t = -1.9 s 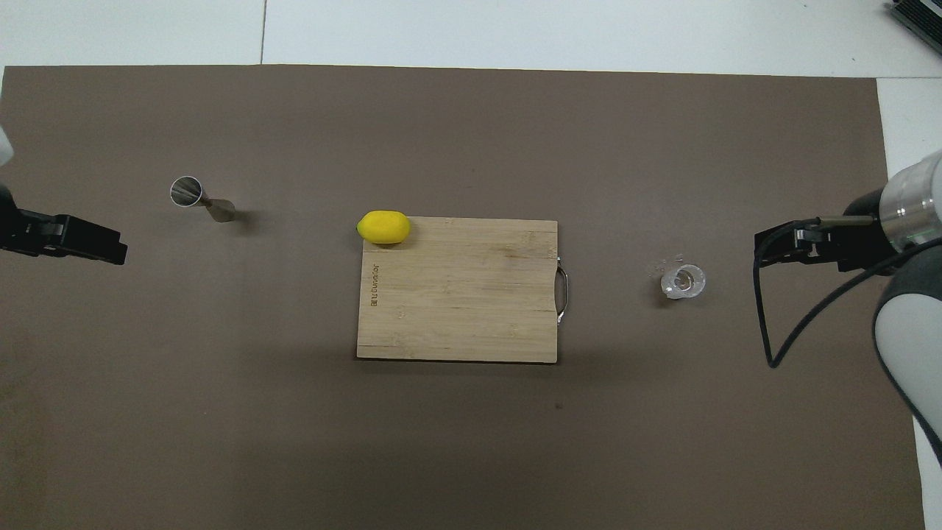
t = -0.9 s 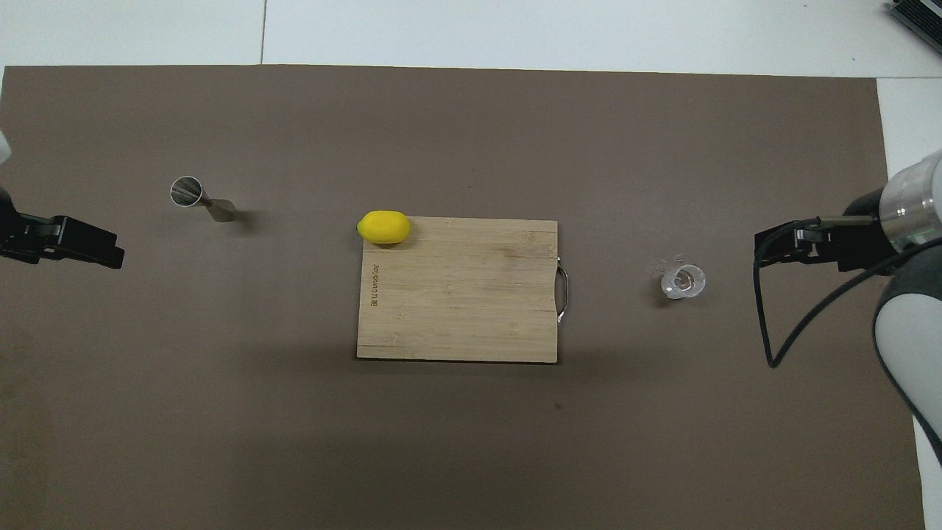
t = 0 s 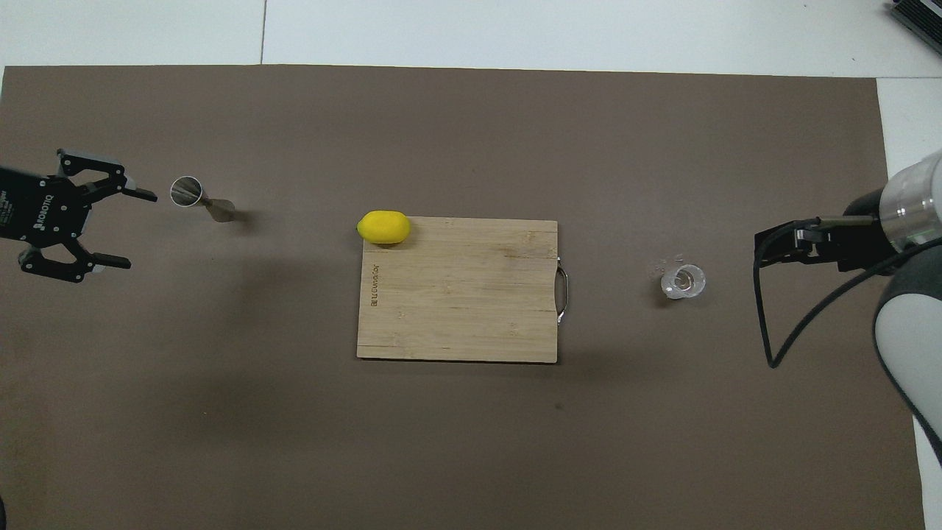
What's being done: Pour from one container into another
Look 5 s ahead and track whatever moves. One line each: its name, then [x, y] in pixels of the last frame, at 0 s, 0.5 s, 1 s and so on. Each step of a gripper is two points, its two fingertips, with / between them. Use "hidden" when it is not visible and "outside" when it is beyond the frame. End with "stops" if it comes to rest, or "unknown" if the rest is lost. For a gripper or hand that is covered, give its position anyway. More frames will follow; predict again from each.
metal jigger: [202, 200] [202, 200] [202, 200] [202, 200] [202, 200] [202, 200] [202, 200] [232, 197] [307, 194] [382, 190] [451, 209]
robot's left gripper: [150, 198]/[126, 259] [144, 181]/[158, 242] [134, 187]/[161, 234] [159, 176]/[190, 213] [166, 176]/[196, 209] [171, 176]/[198, 204] [177, 177]/[199, 201] [181, 178]/[199, 198] [220, 165]/[235, 188] [350, 159]/[362, 188] [453, 187]/[466, 216]
robot's right gripper: [841, 263]/[763, 258] [841, 263]/[763, 258] [841, 263]/[763, 258] [841, 263]/[763, 258] [841, 263]/[763, 258] [841, 263]/[763, 258] [841, 263]/[763, 258] [853, 271]/[772, 267] [851, 272]/[771, 256] [780, 294]/[726, 243] [740, 300]/[716, 240]

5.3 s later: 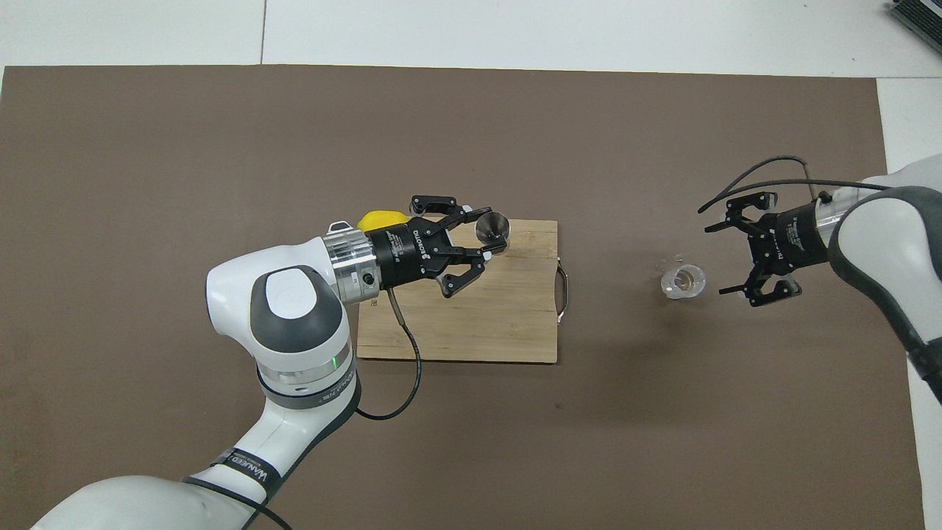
metal jigger: [493, 231] [503, 243] [513, 249] [515, 254] stops
small clear glass cup: [681, 283] [681, 283] [681, 283] [681, 283] [681, 281] [661, 268] [632, 253] [603, 244] [574, 238] [561, 243] [554, 244]
robot's left gripper: [489, 209]/[503, 239] [501, 223]/[514, 250] [511, 226]/[524, 253] [514, 233]/[527, 260] [509, 229]/[525, 261] [499, 218]/[523, 267] [490, 185]/[518, 244] [380, 143]/[402, 209] [266, 93]/[279, 162] [194, 97]/[175, 160] [176, 163]/[115, 194]
robot's right gripper: [724, 288]/[710, 232] [719, 294]/[707, 242] [698, 301]/[686, 252] [687, 305]/[675, 257] [676, 295]/[670, 268] [670, 284]/[665, 256] [625, 270]/[621, 241] [604, 262]/[600, 233] [572, 253]/[568, 223] [570, 260]/[562, 229] [563, 253]/[554, 223]

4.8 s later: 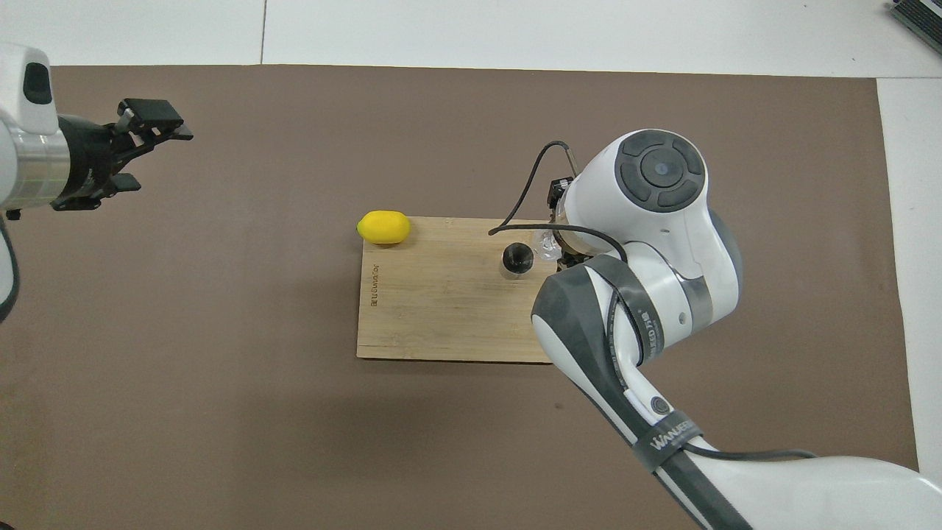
small clear glass cup: [555, 244] [554, 243] hidden hidden hidden hidden hidden [555, 240] [607, 238] [650, 261] [673, 271]
robot's left gripper: [181, 132]/[132, 178] [159, 212]/[87, 225] [119, 239]/[38, 243] [107, 255]/[24, 256] [107, 264]/[25, 263] [114, 268]/[32, 267] [109, 255]/[27, 254] stops
robot's right gripper: [565, 256]/[557, 225] [565, 251]/[555, 221] [563, 252]/[551, 222] [562, 249]/[548, 221] [566, 244]/[550, 216] [565, 244]/[549, 217] [554, 254]/[541, 225] [562, 253]/[553, 223] [608, 257]/[602, 228] [647, 276]/[641, 249] [666, 286]/[661, 259]

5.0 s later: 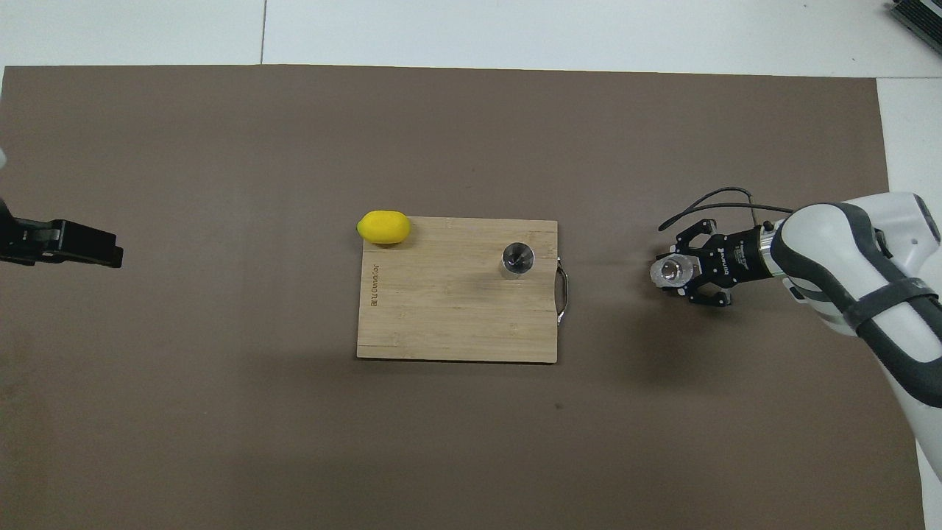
robot's right gripper: [666, 286]/[661, 259] [677, 299]/[667, 249] [719, 296]/[705, 244] [725, 316]/[681, 280] [736, 296]/[677, 279] [806, 241]/[732, 235] [817, 237]/[741, 231] [819, 248]/[743, 241] stops

